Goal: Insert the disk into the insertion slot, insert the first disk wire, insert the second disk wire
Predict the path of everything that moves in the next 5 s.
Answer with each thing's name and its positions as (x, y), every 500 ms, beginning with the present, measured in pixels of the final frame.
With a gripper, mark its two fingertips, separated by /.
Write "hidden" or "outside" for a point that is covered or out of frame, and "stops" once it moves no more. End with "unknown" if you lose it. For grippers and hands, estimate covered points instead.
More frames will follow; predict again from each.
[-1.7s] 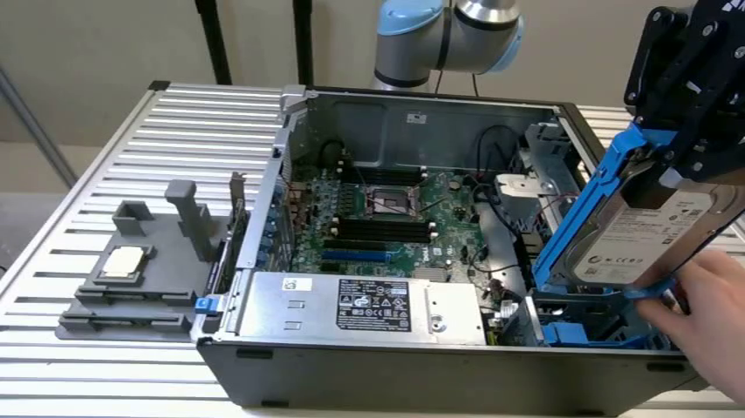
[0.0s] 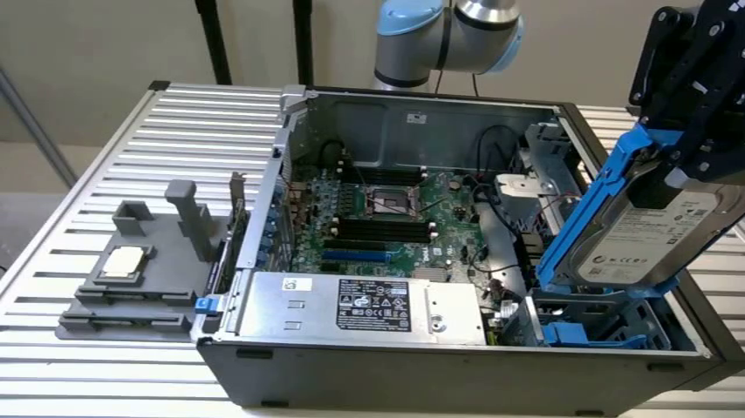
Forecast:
hard drive in blue caddy: (648, 223) (650, 229) (653, 235) (654, 241) (653, 244) (652, 247) (651, 250) (650, 252) stops
gripper: (637, 176)/(654, 199) (648, 180)/(666, 203) (642, 190)/(658, 213) (639, 204)/(656, 227) (640, 209)/(655, 234) (639, 210)/(655, 235) (638, 212)/(654, 237) (637, 214)/(653, 239) (636, 217)/(651, 242) stops

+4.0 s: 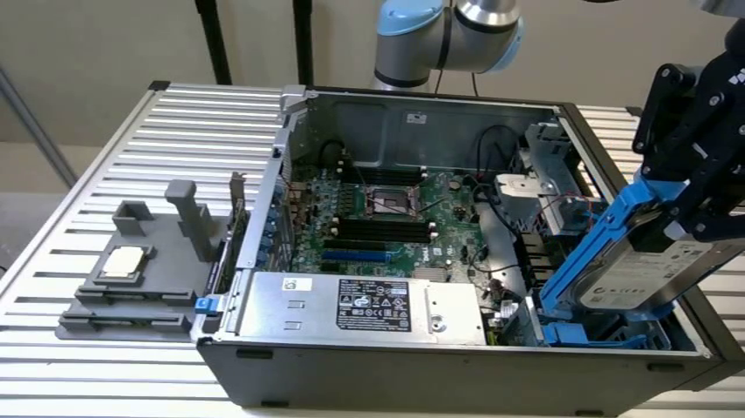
hard drive in blue caddy: (648, 254) (647, 255) (646, 256) (644, 257) (642, 258) (640, 258) (639, 259) stops
gripper: (636, 217)/(651, 242) (634, 219)/(650, 243) (632, 220)/(648, 244) (631, 221)/(646, 246) (628, 222)/(643, 247) (627, 223)/(641, 248) (626, 224)/(641, 249) (625, 225)/(640, 250) stops

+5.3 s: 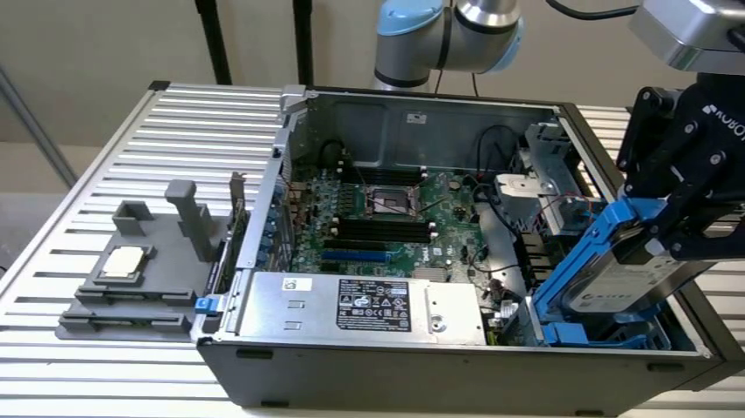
hard drive in blue caddy: (634, 262) (634, 263) (633, 264) (632, 265) (603, 296) (574, 327) stops
gripper: (621, 229)/(635, 254) (620, 230)/(634, 255) (620, 231)/(634, 255) (619, 231)/(633, 256) (618, 227)/(637, 260) (620, 227)/(639, 261) (629, 227)/(649, 261) (633, 236)/(643, 252) stops

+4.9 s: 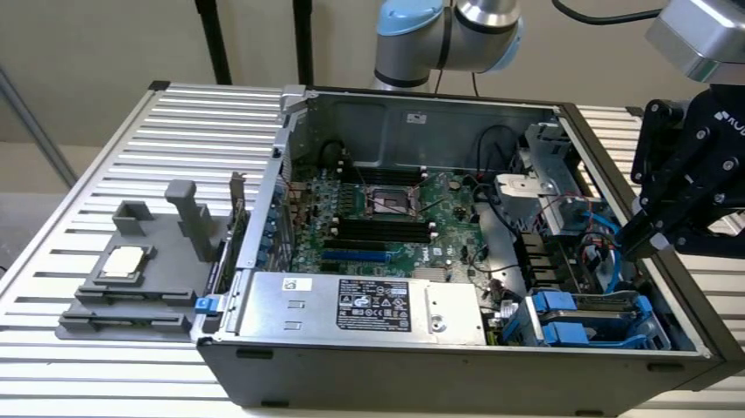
gripper: (635, 239)/(641, 249) (635, 239)/(641, 249) (644, 240)/(650, 250) (662, 244)/(669, 254) (675, 249)/(682, 258) (667, 248)/(673, 257) (655, 245)/(660, 254) (644, 244)/(650, 253) (639, 250)/(644, 258) (631, 256)/(637, 264) (622, 257)/(629, 268)

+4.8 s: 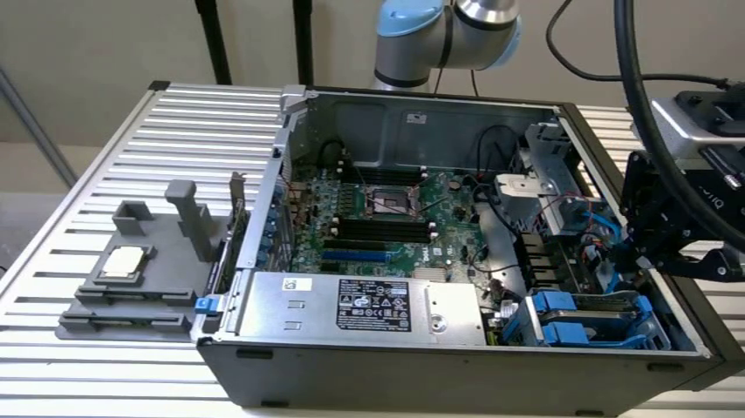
gripper: (626, 258)/(631, 267) (616, 251)/(629, 272) (610, 251)/(623, 272) (609, 257)/(623, 278) (618, 274)/(633, 297) (626, 279)/(640, 303) (629, 278)/(644, 302) (630, 278)/(644, 302) (630, 278)/(644, 302) (632, 278)/(647, 303) (636, 278)/(651, 302)

